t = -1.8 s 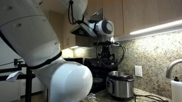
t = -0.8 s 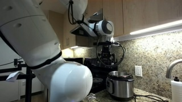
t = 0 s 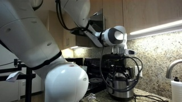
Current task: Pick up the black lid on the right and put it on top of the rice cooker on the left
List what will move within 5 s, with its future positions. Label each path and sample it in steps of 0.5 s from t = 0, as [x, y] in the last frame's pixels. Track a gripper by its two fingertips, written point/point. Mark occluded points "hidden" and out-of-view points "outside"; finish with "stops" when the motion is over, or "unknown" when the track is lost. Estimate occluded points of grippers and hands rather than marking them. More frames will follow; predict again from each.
gripper: [127, 85]/[115, 82] outside/[159, 98] outside outside outside outside stops

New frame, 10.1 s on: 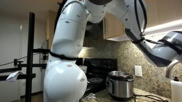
black cooker lid: hidden hidden [181, 100] [180, 100] [179, 100] [176, 96] [170, 87] [163, 81] [158, 76] [147, 75] [139, 75]
gripper: outside outside outside outside outside outside outside [170, 69]/[169, 69] [161, 65]/[160, 66] [150, 66]/[149, 67] [139, 67]/[139, 67]

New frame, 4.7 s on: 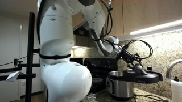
black cooker lid: [142, 75] [136, 74] [130, 73] [125, 73] [123, 73] [121, 73] [120, 73] stops
gripper: [144, 67]/[144, 67] [137, 66]/[136, 67] [133, 64]/[133, 65] [128, 65]/[128, 65] [124, 65]/[124, 65] [122, 66]/[122, 66] [122, 66]/[121, 67] [123, 67]/[123, 67] [125, 65]/[123, 68] [126, 63]/[122, 69] [125, 61]/[120, 69]

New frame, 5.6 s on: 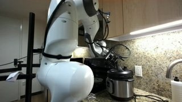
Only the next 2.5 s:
gripper: [124, 61]/[119, 68] [120, 61]/[115, 68] [121, 54]/[116, 61] [141, 58]/[131, 66] [144, 56]/[129, 62] [149, 52]/[131, 57]

